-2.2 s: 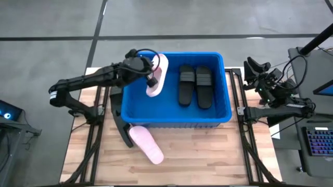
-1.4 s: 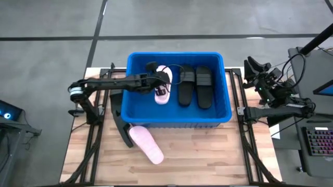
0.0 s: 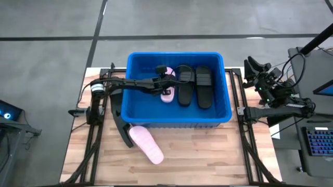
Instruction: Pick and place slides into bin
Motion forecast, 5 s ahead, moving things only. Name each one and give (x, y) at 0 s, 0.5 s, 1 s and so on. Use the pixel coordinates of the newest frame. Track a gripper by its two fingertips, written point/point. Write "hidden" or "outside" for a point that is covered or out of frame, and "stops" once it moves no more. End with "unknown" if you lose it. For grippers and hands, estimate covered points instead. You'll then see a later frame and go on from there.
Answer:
robot's left gripper: (168, 75)/(168, 75) (168, 78)/(168, 78) (170, 76)/(170, 76) (169, 76)/(169, 76) (172, 76)/(172, 77) (172, 75)/(174, 82) (169, 77)/(171, 85) (168, 66)/(172, 75) (160, 60)/(165, 71) (155, 63)/(160, 75) (154, 77)/(157, 87)

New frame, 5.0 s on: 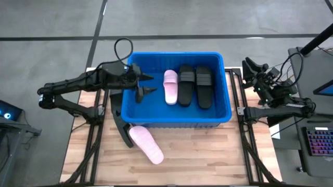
robot's left gripper: (154, 77)/(157, 87) (159, 90)/(163, 96) (171, 109)/(176, 114) (171, 129)/(174, 134) (158, 154)/(161, 160) (146, 160)/(153, 165) (141, 156)/(149, 156) (138, 161)/(148, 160) (143, 157)/(152, 156) (144, 156)/(153, 155) (147, 150)/(155, 149)
robot's right gripper: (242, 60)/(245, 58) (242, 61)/(245, 58) (236, 64)/(240, 61) (235, 65)/(239, 61) stops

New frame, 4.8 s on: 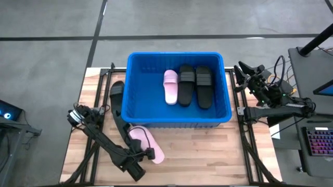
pink slide sandal: (147, 144) (149, 143) (150, 142) (151, 143) (154, 141) (158, 137) (163, 123) (162, 103) (164, 98) (165, 95) (165, 92)
robot's left gripper: (146, 152)/(154, 151) (149, 149)/(157, 148) (154, 148)/(156, 147) (153, 150)/(155, 151) (153, 151)/(154, 152) (157, 147)/(157, 149) (163, 135)/(162, 137) (164, 104)/(165, 107) (165, 101)/(166, 103) (166, 97)/(167, 99) (166, 95)/(166, 97)
robot's right gripper: (234, 65)/(238, 62) (234, 65)/(238, 62) (234, 65)/(238, 62) (234, 65)/(238, 62) (234, 65)/(238, 62) (233, 67)/(236, 64) (222, 94)/(218, 89) (207, 92)/(205, 84) (199, 89)/(196, 80) (183, 94)/(178, 79) (173, 97)/(168, 83)

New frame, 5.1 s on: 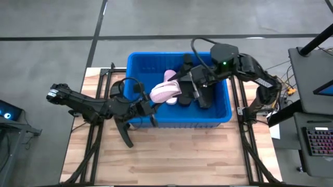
pink slide sandal: (165, 91) (165, 91) (165, 89) (170, 87) (182, 85) (212, 109) (223, 125) (216, 124) (214, 123) (207, 123) (199, 124)
robot's left gripper: (166, 94)/(166, 96) (166, 93)/(166, 95) (165, 92)/(167, 95) (160, 86)/(165, 94) (149, 83)/(151, 95) (144, 81)/(145, 93) (146, 87)/(148, 103) (163, 84)/(172, 94) (167, 94)/(176, 107) (170, 97)/(178, 109) (171, 99)/(179, 111)
robot's right gripper: (173, 96)/(169, 82) (169, 94)/(167, 87) (168, 91)/(167, 89) (169, 84)/(169, 81) (183, 81)/(182, 79) (230, 112)/(229, 111) (250, 123)/(249, 122) (241, 122)/(240, 120) (238, 120)/(237, 118) (233, 120)/(232, 119) (218, 120)/(216, 119)

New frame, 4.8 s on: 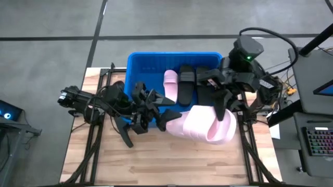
pink slide sandal: (201, 125) (197, 122) (204, 123) (198, 119) (190, 115) (185, 112) (184, 111) (184, 104) (183, 96) (180, 79) (172, 68)
robot's left gripper: (171, 99)/(179, 111) (166, 91)/(174, 103) (164, 87)/(173, 99) (166, 95)/(173, 108) (164, 100)/(172, 113) (164, 100)/(171, 111) (169, 102)/(169, 103) (169, 102)/(169, 102) (169, 96)/(169, 96) (167, 71)/(167, 71) (155, 50)/(155, 50)
robot's right gripper: (221, 121)/(219, 120) (217, 118)/(216, 117) (220, 119)/(218, 118) (212, 110)/(210, 109) (202, 107)/(200, 106) (201, 107)/(199, 105) (202, 106)/(200, 105) (202, 106)/(194, 101) (212, 103)/(192, 89) (232, 88)/(213, 71) (207, 65)/(200, 47)

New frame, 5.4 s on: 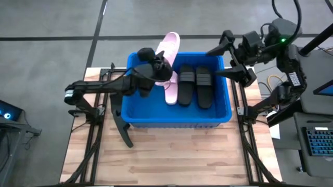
pink slide sandal: (166, 59) (169, 63) (170, 67) (168, 72) (167, 78) (167, 80) (169, 81) (171, 82) stops
robot's left gripper: (162, 50)/(162, 50) (168, 56)/(168, 56) (169, 58)/(169, 58) (166, 63)/(166, 63) (163, 68)/(163, 68) (164, 74)/(164, 74) (167, 72)/(167, 72) (169, 74)/(169, 74) (171, 75)/(172, 75) (174, 75)/(176, 80) (175, 75)/(178, 82)
robot's right gripper: (214, 72)/(206, 55) (219, 74)/(211, 57) (216, 75)/(208, 59) (211, 78)/(203, 62) (210, 78)/(203, 62) (210, 78)/(203, 63) stops

